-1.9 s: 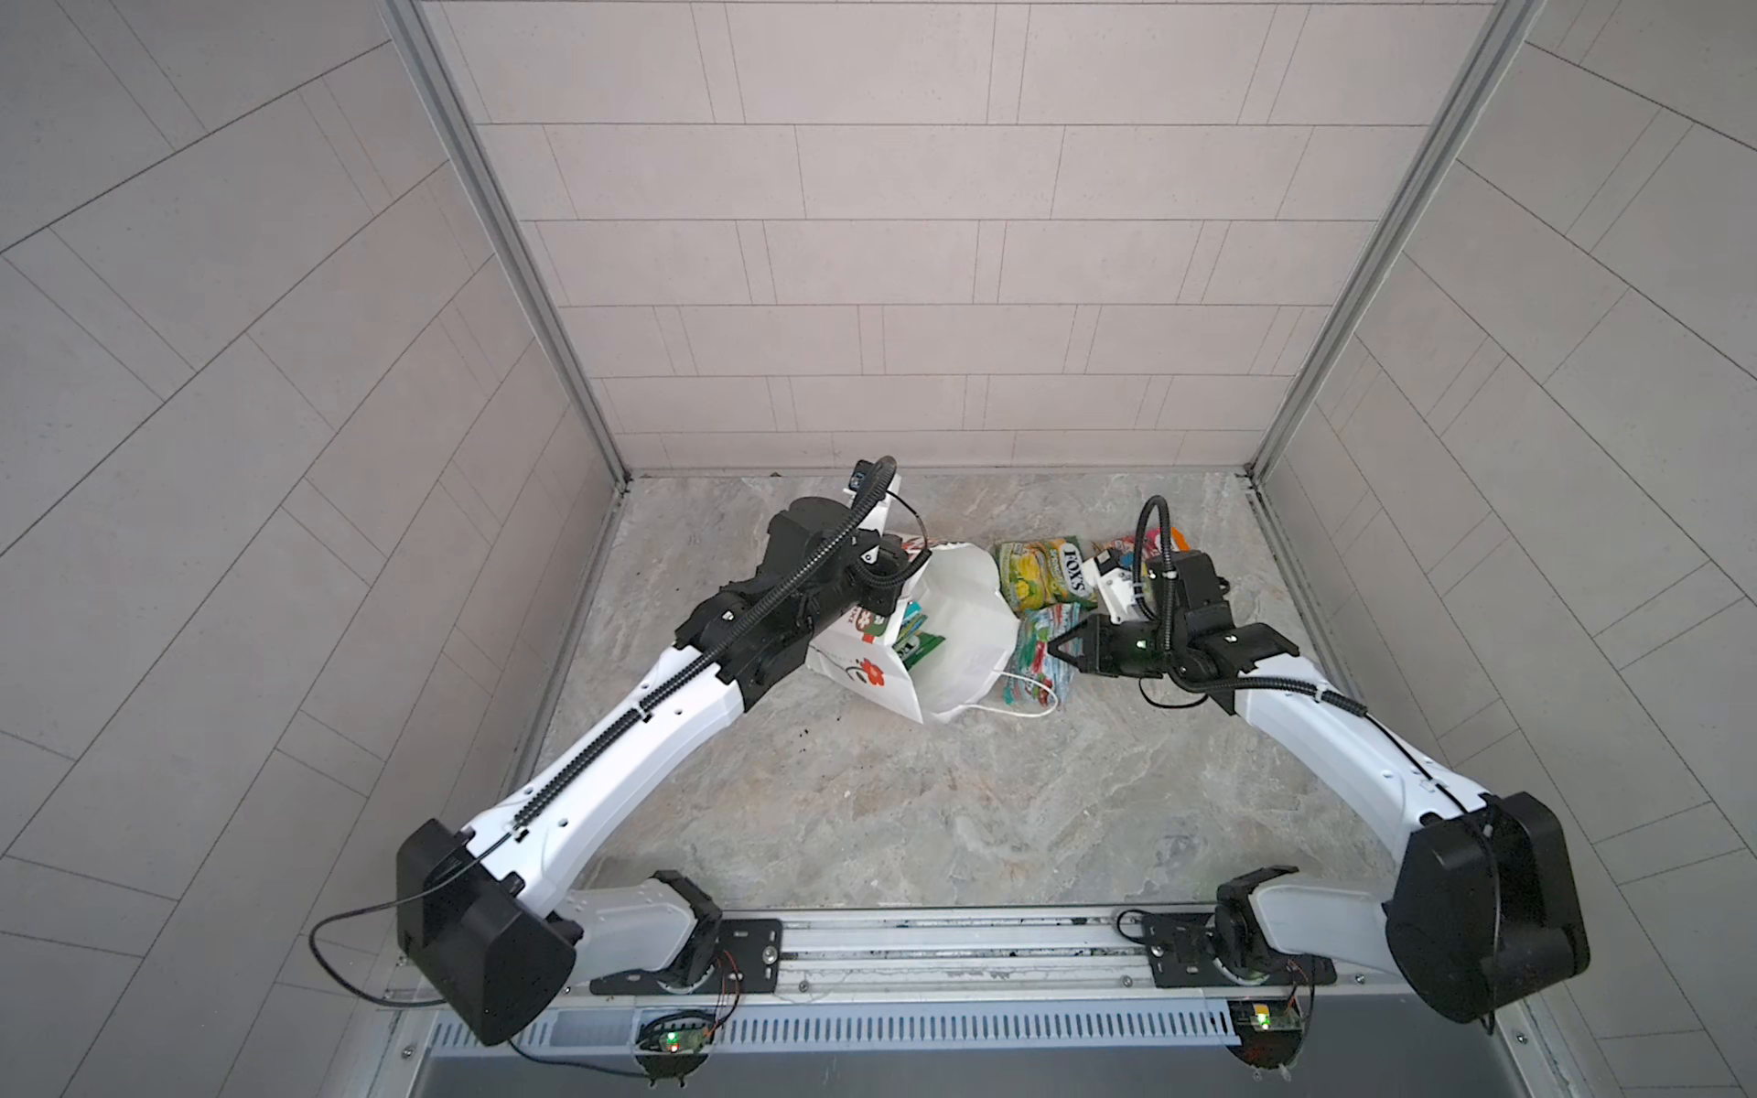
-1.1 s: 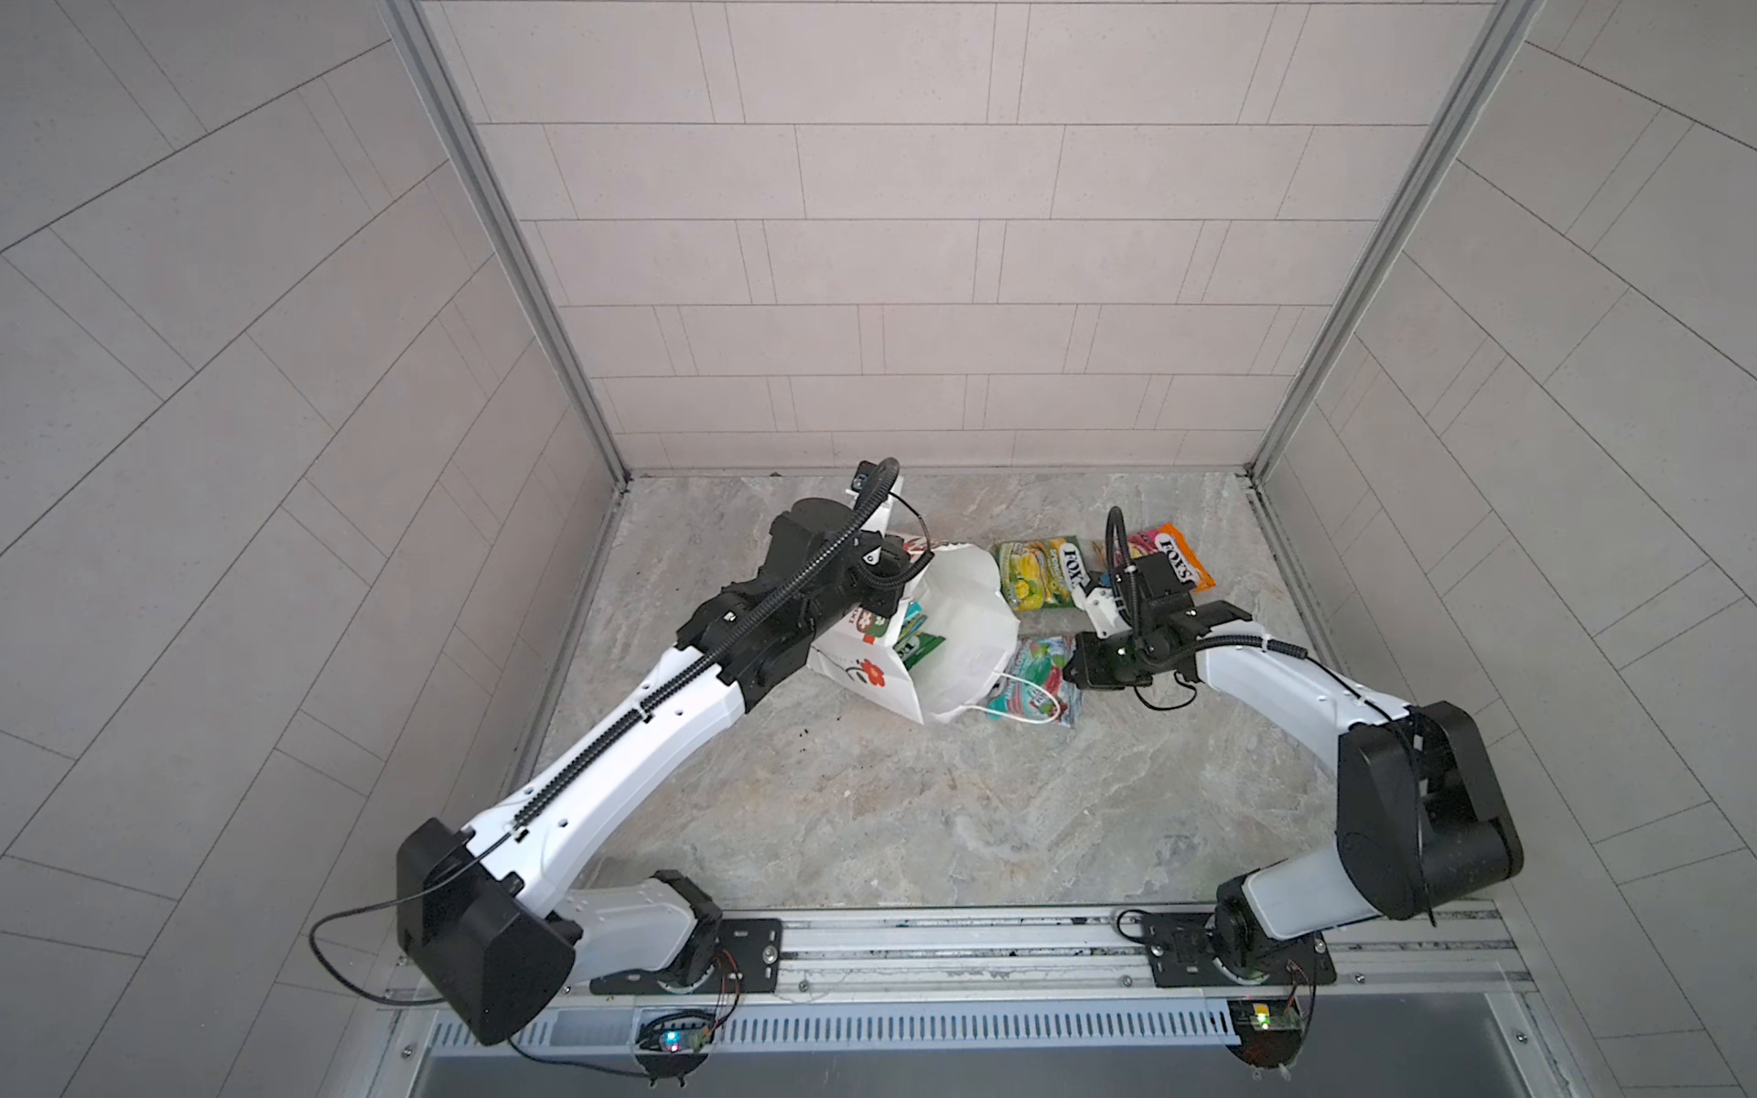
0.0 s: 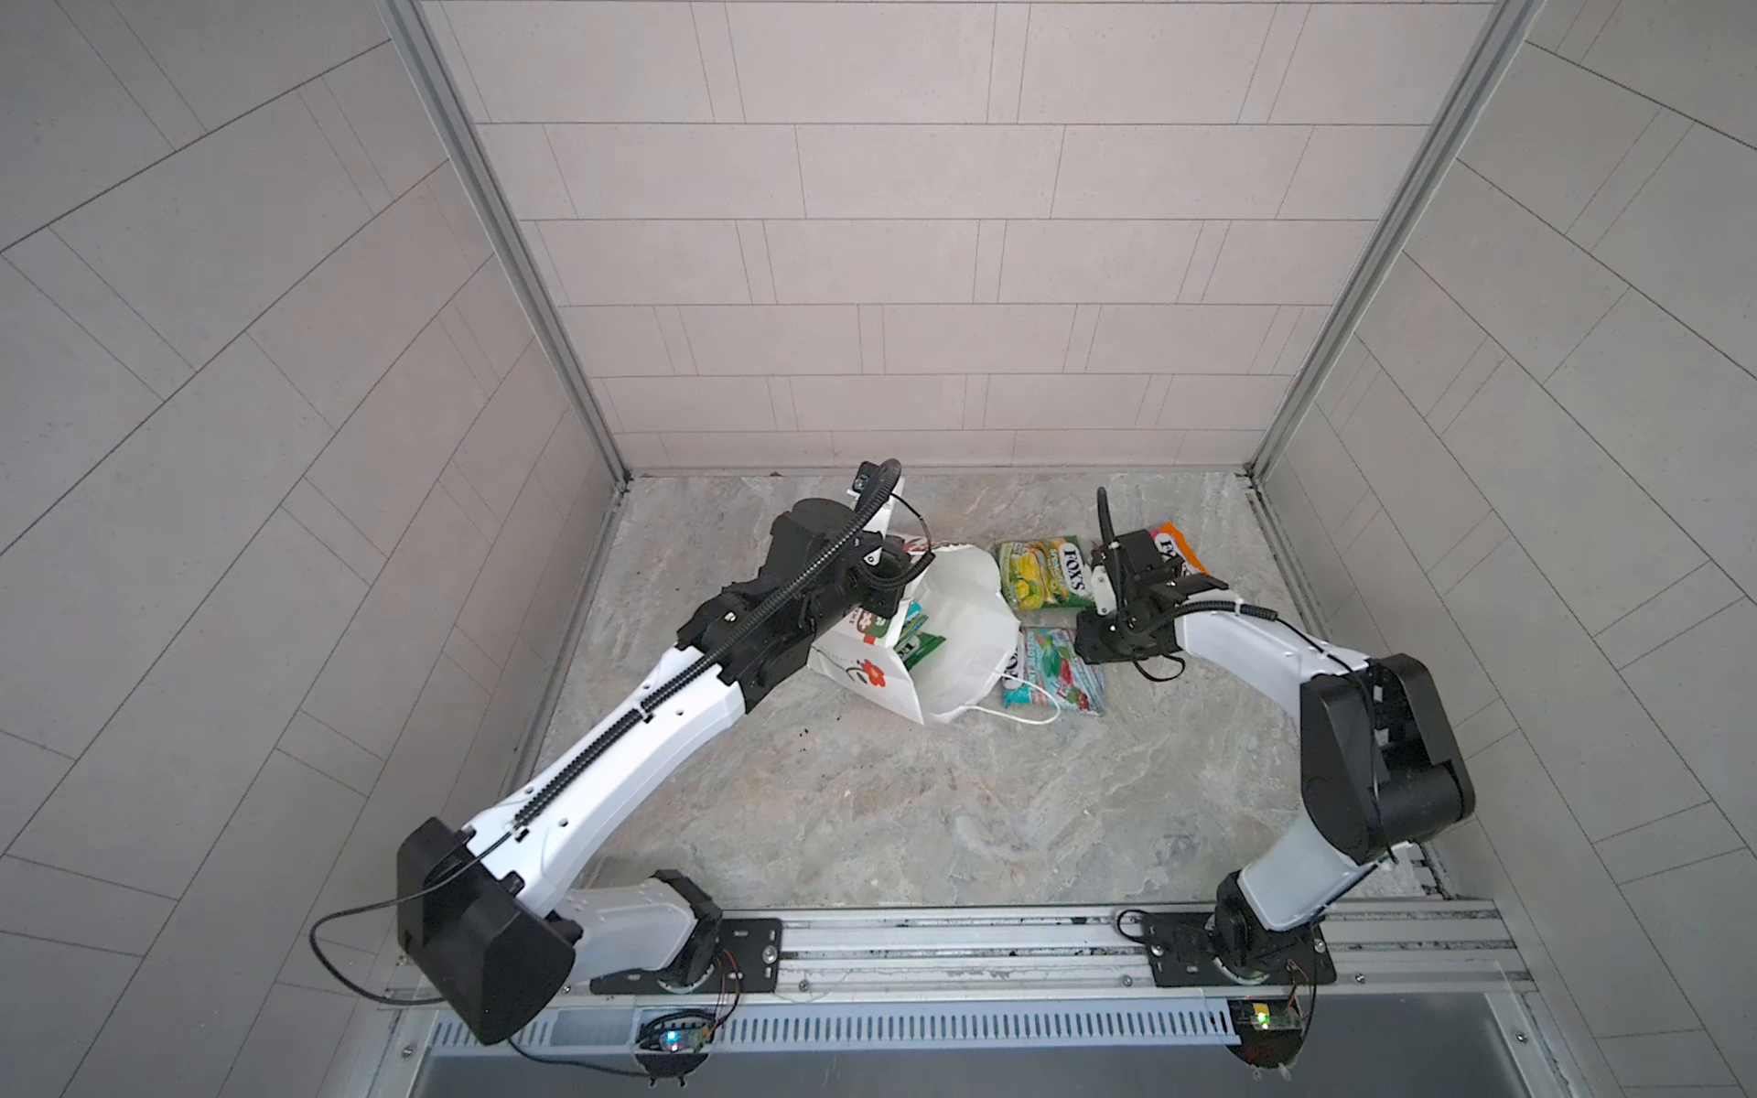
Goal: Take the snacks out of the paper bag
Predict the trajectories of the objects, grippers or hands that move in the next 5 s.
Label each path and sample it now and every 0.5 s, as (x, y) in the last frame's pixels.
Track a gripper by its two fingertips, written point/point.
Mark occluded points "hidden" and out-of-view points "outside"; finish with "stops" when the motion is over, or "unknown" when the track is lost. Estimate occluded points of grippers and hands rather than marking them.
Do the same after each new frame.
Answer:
right gripper: (1076, 653)/(1076, 631) (1065, 642)/(1065, 623) (999, 653)/(997, 634) (933, 692)/(933, 675) (914, 670)/(917, 648) (902, 658)/(905, 636) (893, 652)/(898, 632) (895, 645)/(898, 634) (897, 642)/(899, 636) (924, 637)/(924, 631) (944, 636)/(944, 631)

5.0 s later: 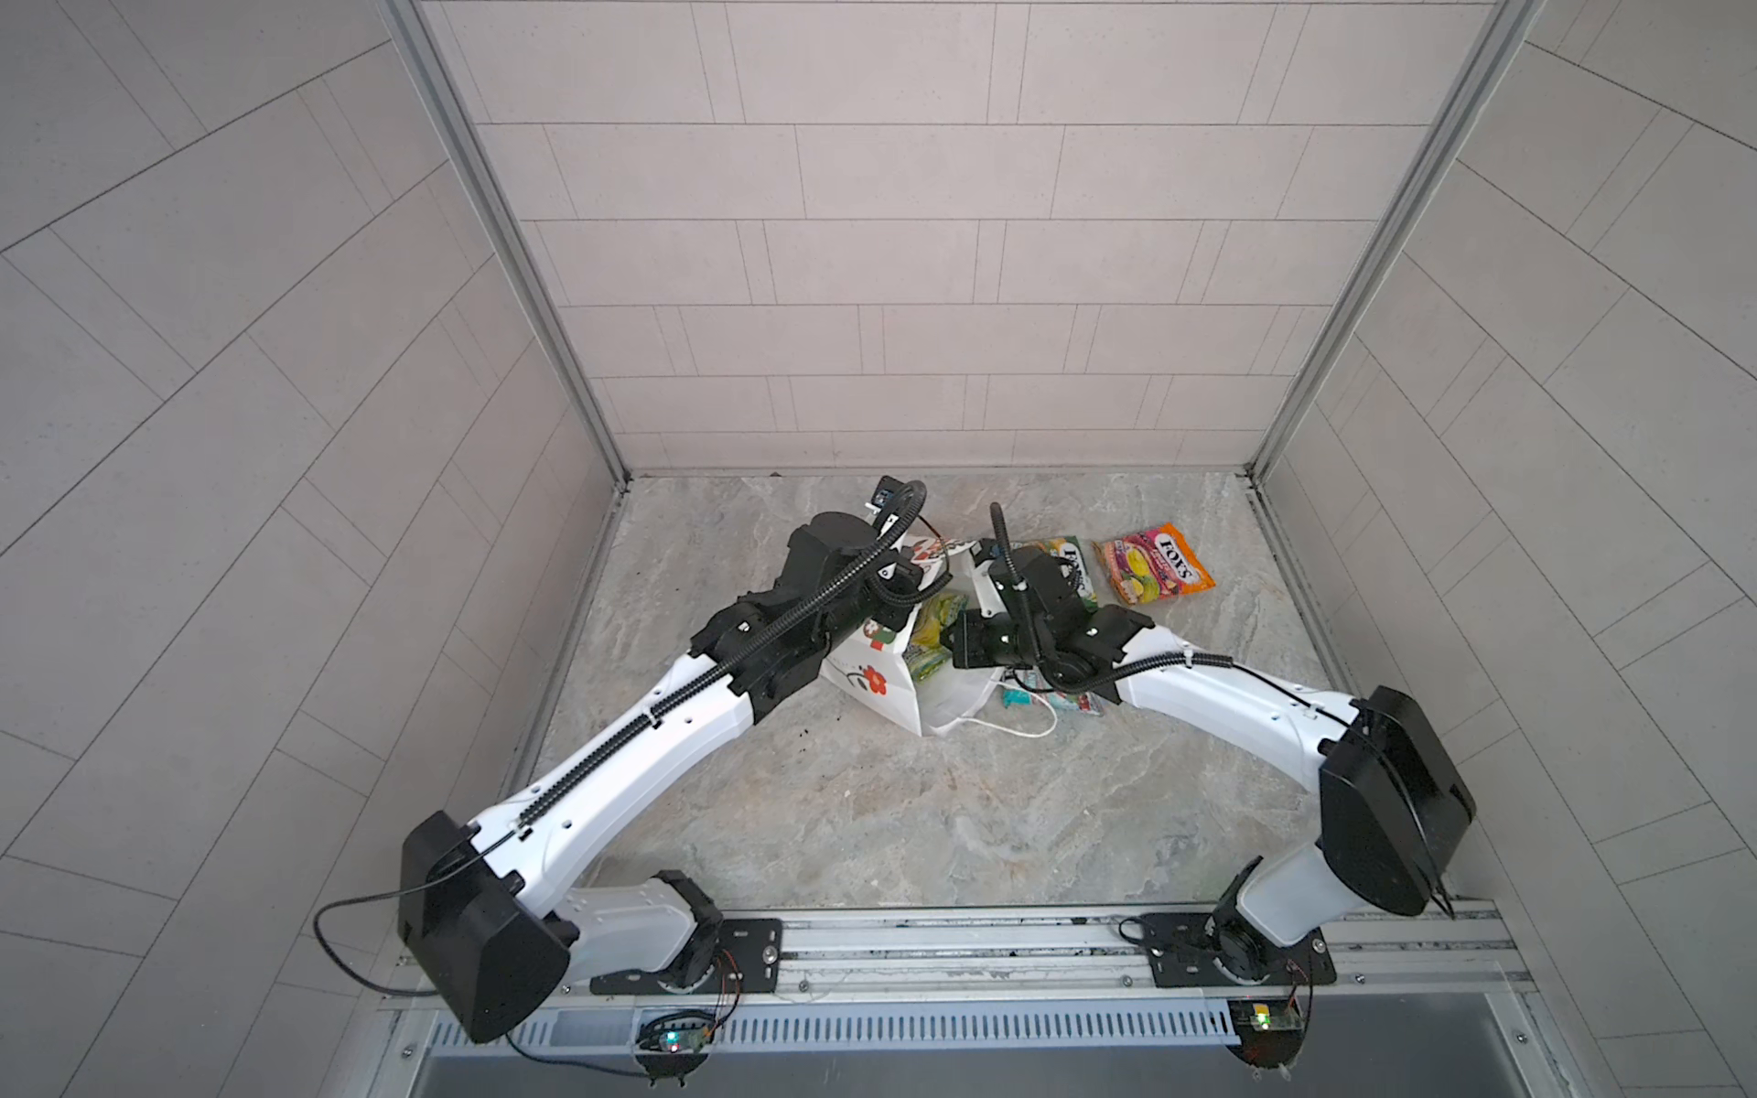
yellow-green candy packet: (936, 631) (973, 625) (1013, 617) (1077, 607) (1122, 617) (1137, 641) (1139, 646) (1139, 648) (1150, 645) (1163, 663) (1164, 664)
right gripper: (942, 637)/(942, 631) (983, 628)/(983, 623) (1026, 618)/(1026, 612) (1091, 595)/(1091, 589) (1138, 604)/(1138, 598) (1152, 624)/(1152, 618) (1154, 626)/(1154, 620) (1161, 626)/(1161, 620) (1172, 626)/(1172, 618) (1188, 626)/(1188, 605) (1112, 632)/(1112, 615)

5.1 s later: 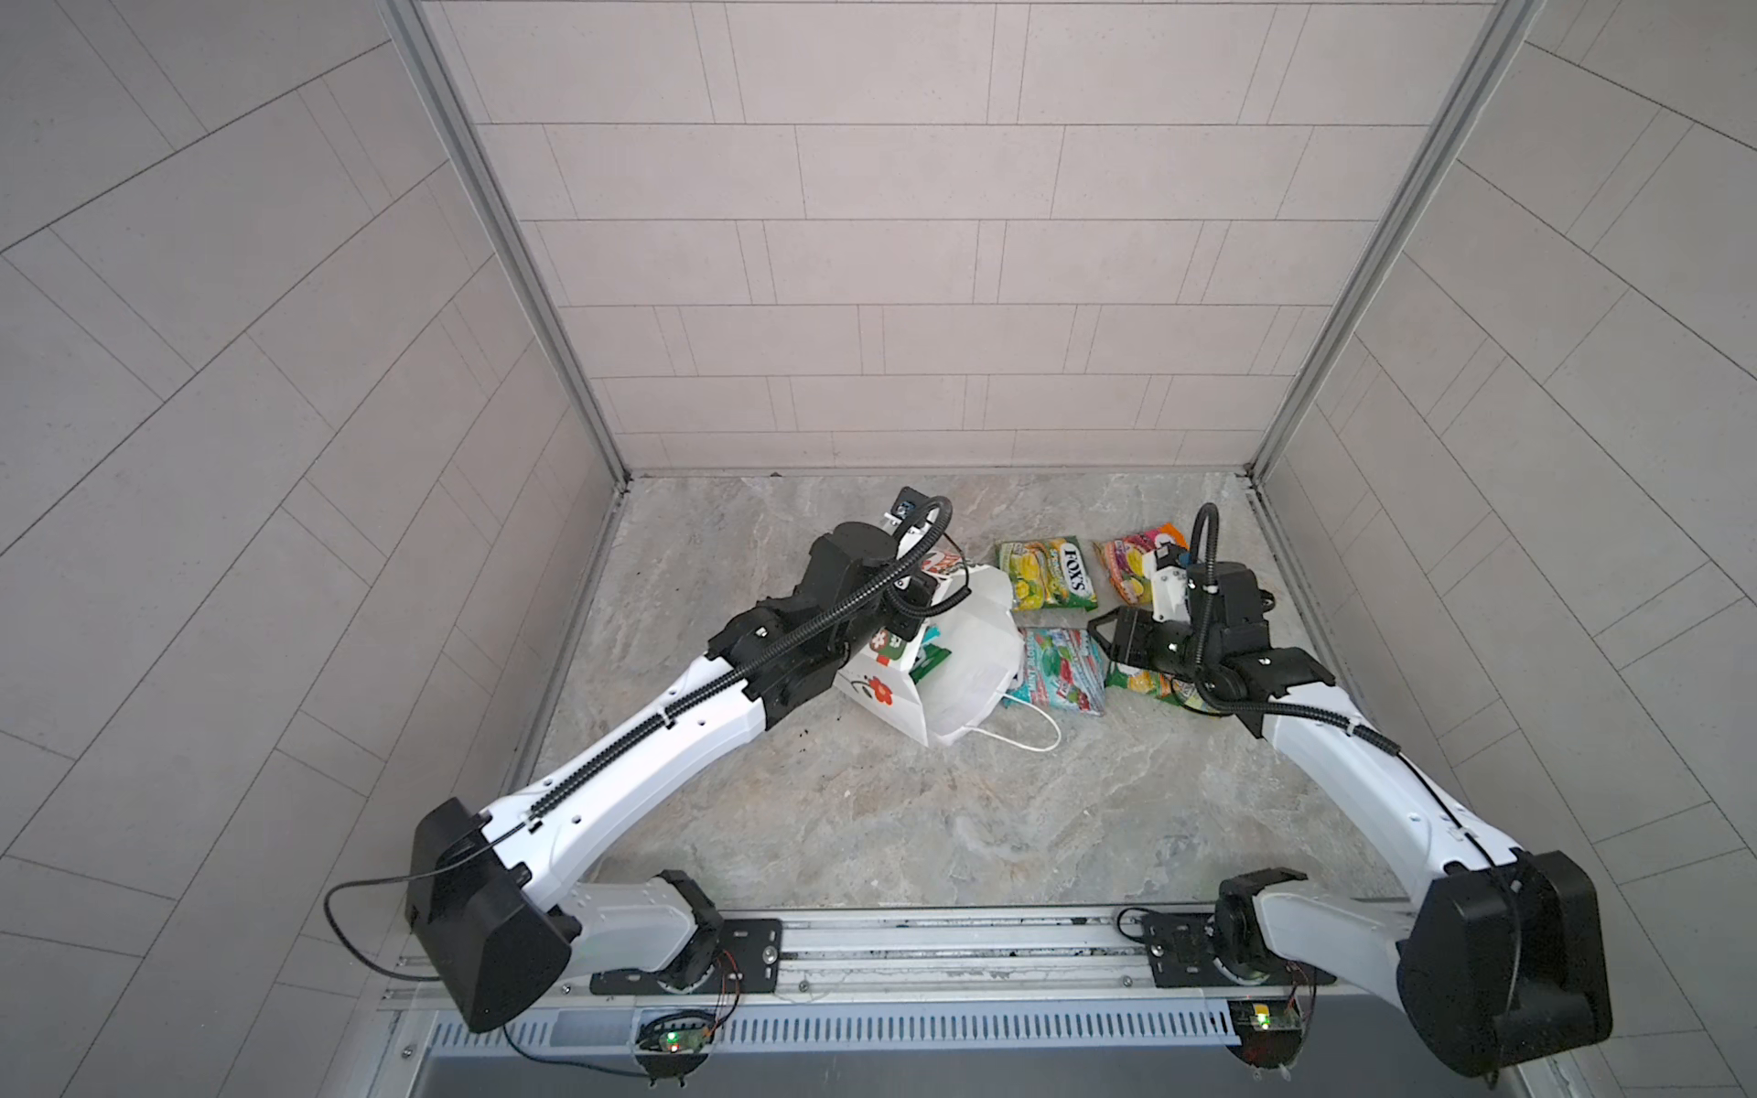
white paper bag with flower print: (917, 648) (917, 648) (916, 646) (913, 644) (909, 640) (898, 631) stops
teal candy packet: (920, 642) (920, 642) (920, 642) (920, 642) hidden hidden hidden hidden hidden (928, 648) (956, 643)
right gripper: (1090, 634)/(1090, 618) (999, 670)/(999, 652) (942, 679)/(943, 659) (915, 672)/(918, 650) (910, 663)/(913, 641) (902, 658)/(905, 636) (899, 652)/(901, 636) (899, 649)/(900, 639) (900, 648)/(900, 642) (933, 642)/(933, 637) (963, 640)/(963, 635)

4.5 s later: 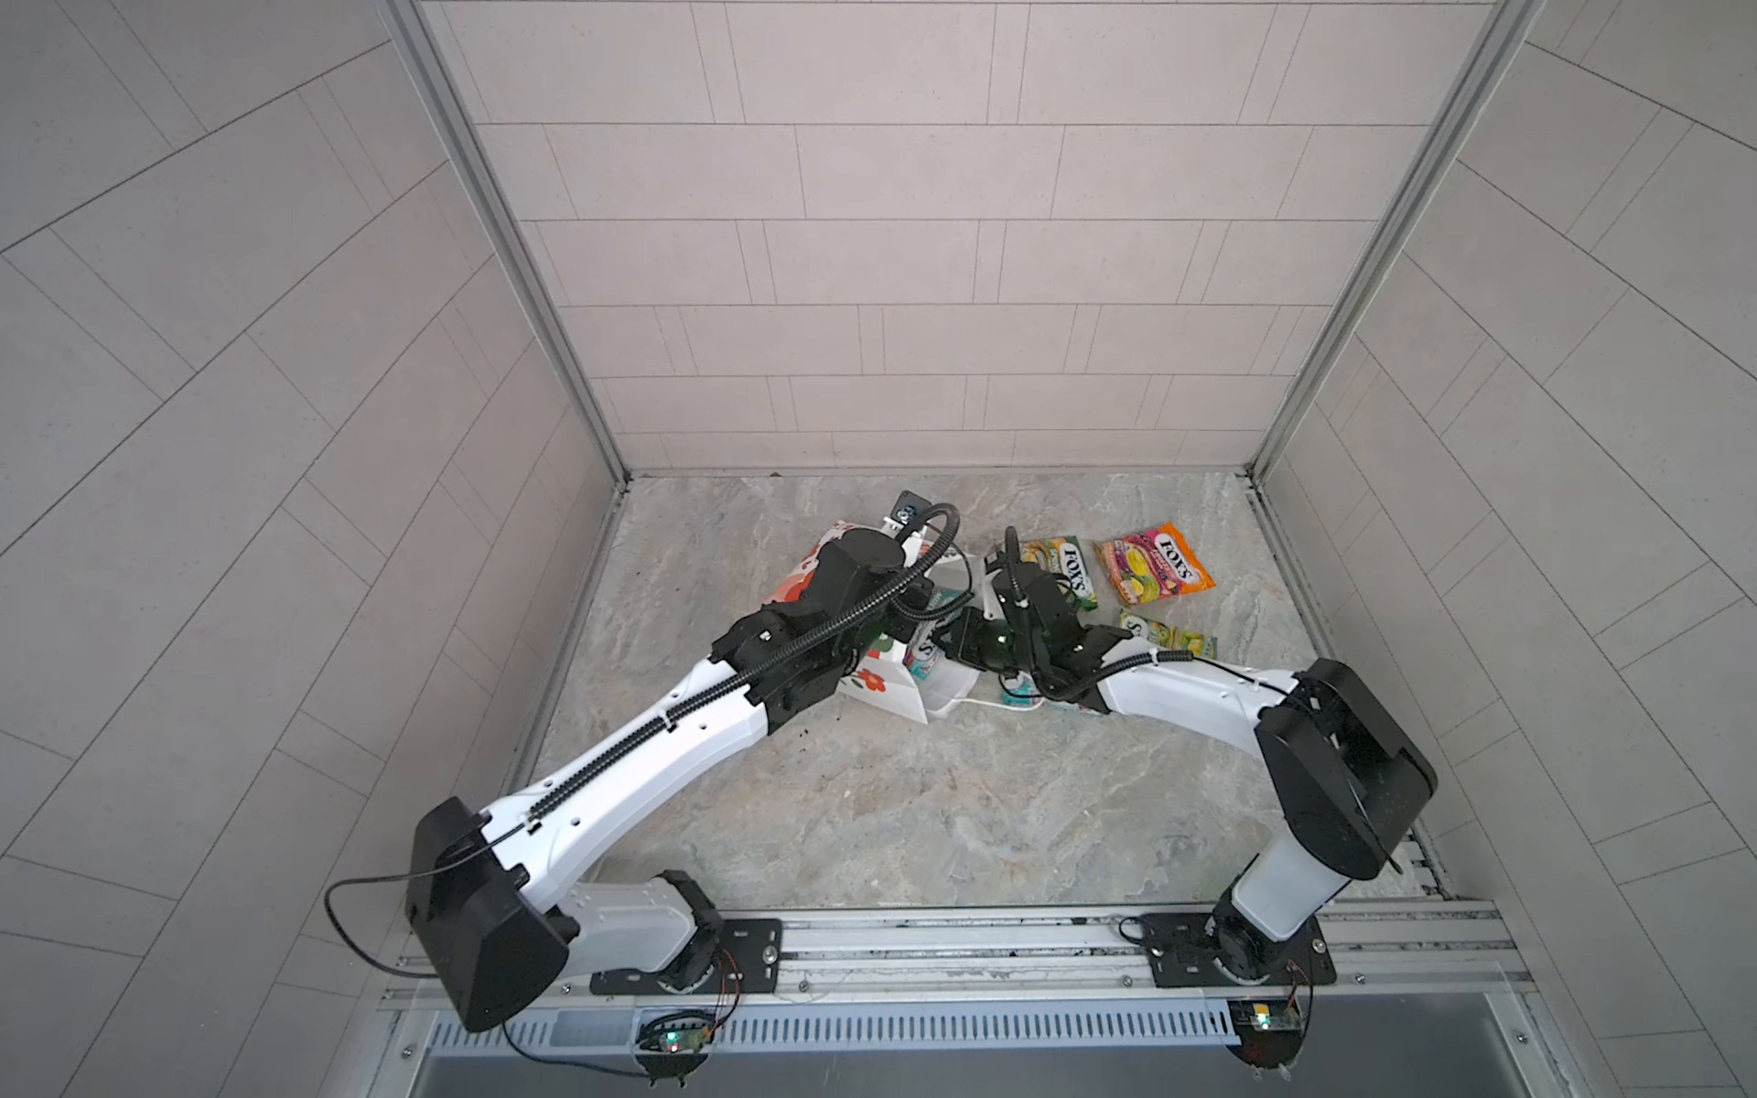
teal candy packet: (928, 648) (956, 643) (985, 637) (1029, 638) (1095, 648) (1071, 711) (1040, 752) (1037, 761) stops
right gripper: (933, 642)/(933, 637) (963, 640)/(963, 635) (993, 638)/(993, 633) (1035, 640)/(1035, 634) (1098, 648)/(1098, 642) (1074, 718)/(1074, 713) (1048, 751)/(1048, 746) (1057, 761)/(1057, 753) (1055, 759)/(1055, 747) (1031, 743)/(1031, 726) (987, 730)/(988, 710)

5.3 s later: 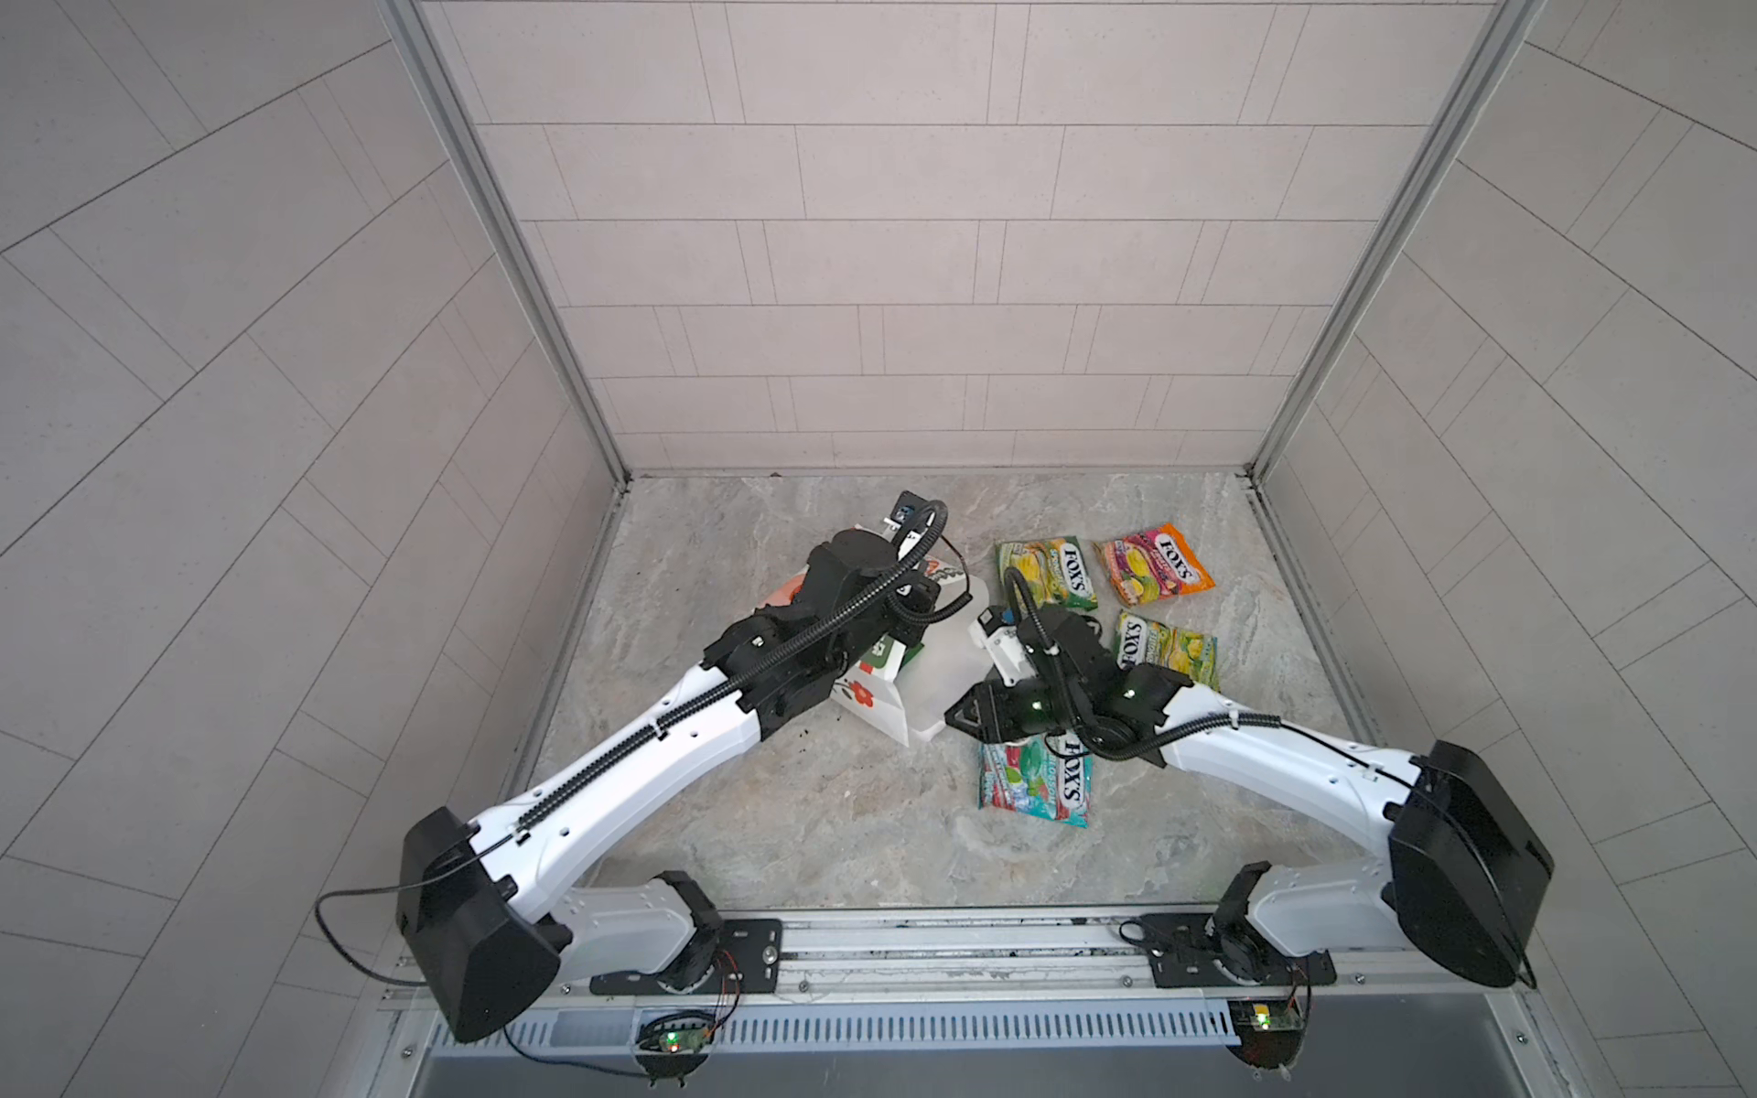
green and yellow candy packet: (895, 645) (892, 648) hidden hidden hidden hidden (925, 642) (946, 637) (965, 629) (998, 605) (1055, 579)
right gripper: (944, 725)/(947, 705) (909, 708)/(912, 689) (897, 684)/(900, 662) (891, 665)/(893, 645) (888, 654)/(890, 642) (895, 655)/(895, 650) (910, 651)/(910, 645) (937, 645)/(937, 640) (967, 630)/(967, 624) (995, 601)/(995, 595) (1052, 565)/(1052, 559)

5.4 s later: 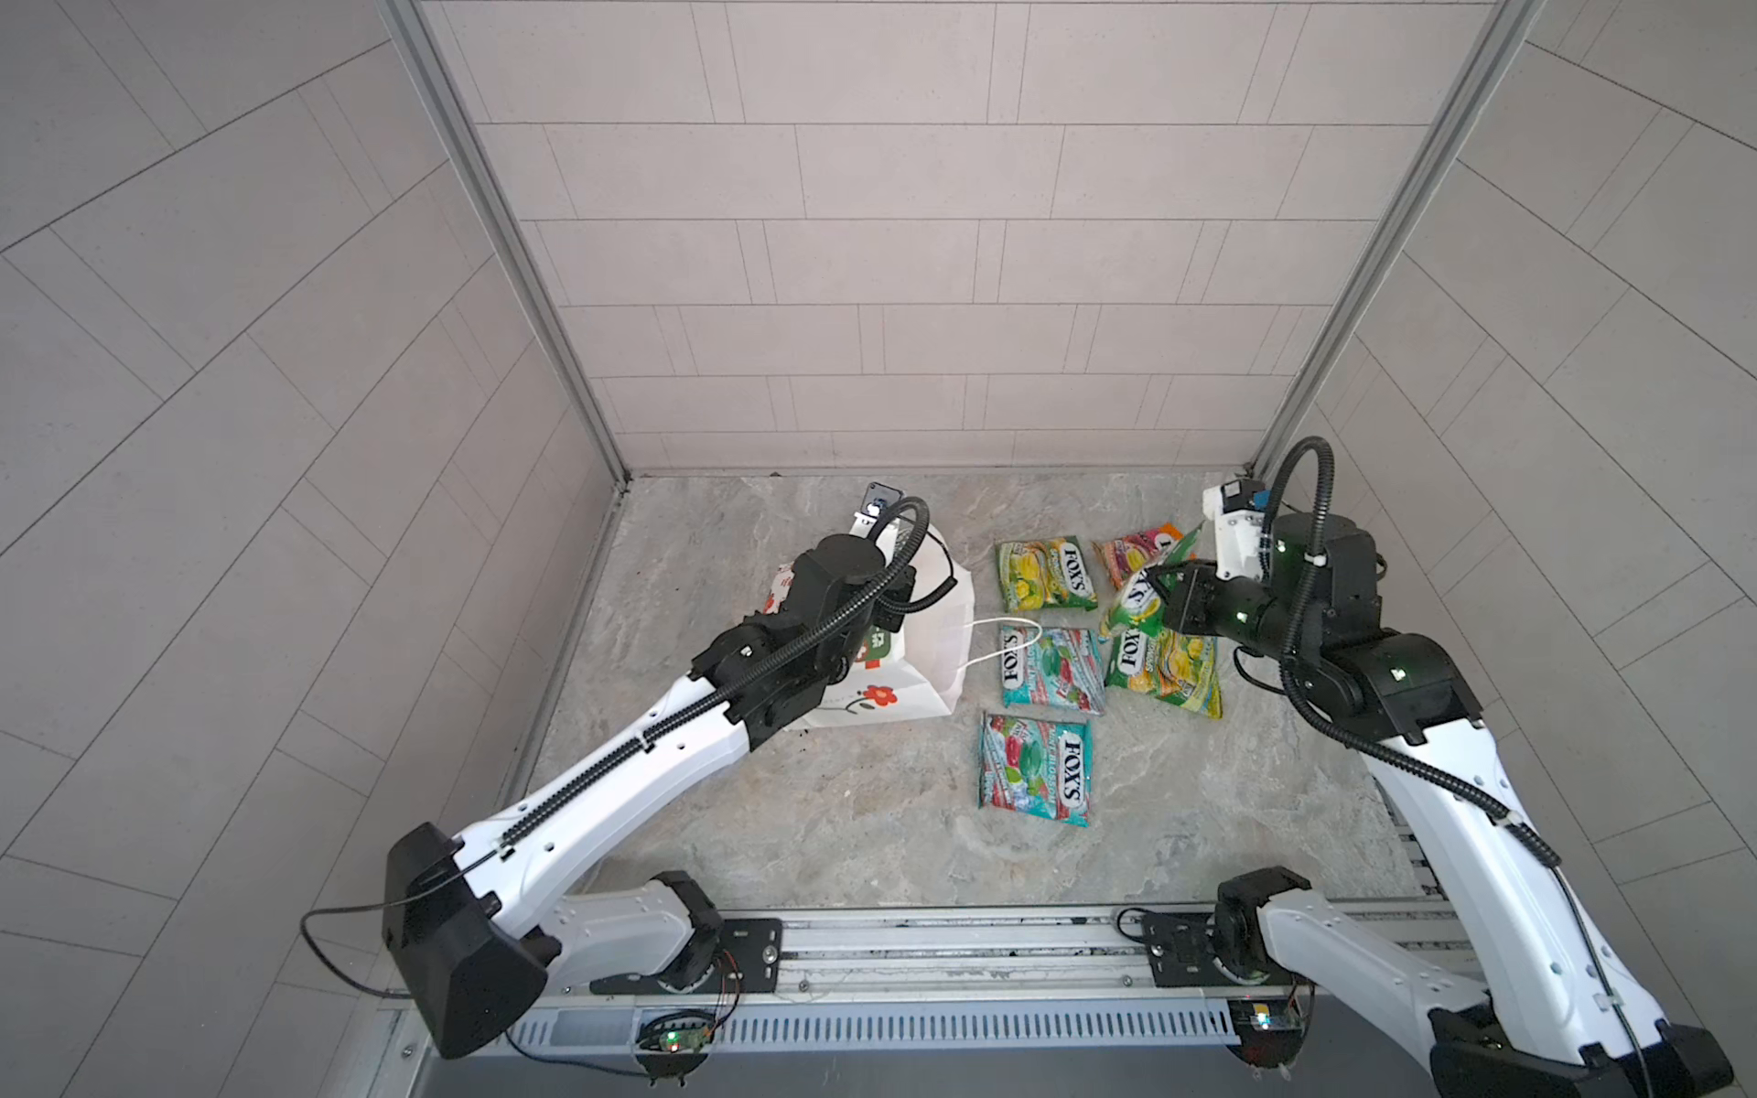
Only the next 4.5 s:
white paper bag with flower print: (873, 634) (862, 637) (862, 637) (862, 637) (862, 637) (862, 637) (867, 638) (895, 644) (941, 622) (992, 604)
green and yellow candy packet: (1150, 593) (1167, 675) (1145, 721) (1147, 751) (1164, 762) (1185, 774) stops
left gripper: (909, 596)/(914, 590) (909, 596)/(914, 590) (909, 596)/(914, 590) (909, 596)/(914, 590) (909, 596)/(914, 590) (909, 596)/(914, 590) (909, 596)/(914, 591) (911, 596)/(917, 591) (946, 568)/(951, 563) (966, 554)/(972, 548)
right gripper: (1145, 576)/(1145, 571) (1169, 662)/(1169, 656) (1150, 710)/(1150, 704) (1152, 733)/(1152, 728) (1160, 740)/(1160, 733) (1172, 736)/(1172, 719) (1146, 726)/(1146, 704) (1113, 705)/(1116, 686) (1129, 700)/(1132, 681) (1131, 700)/(1134, 681)

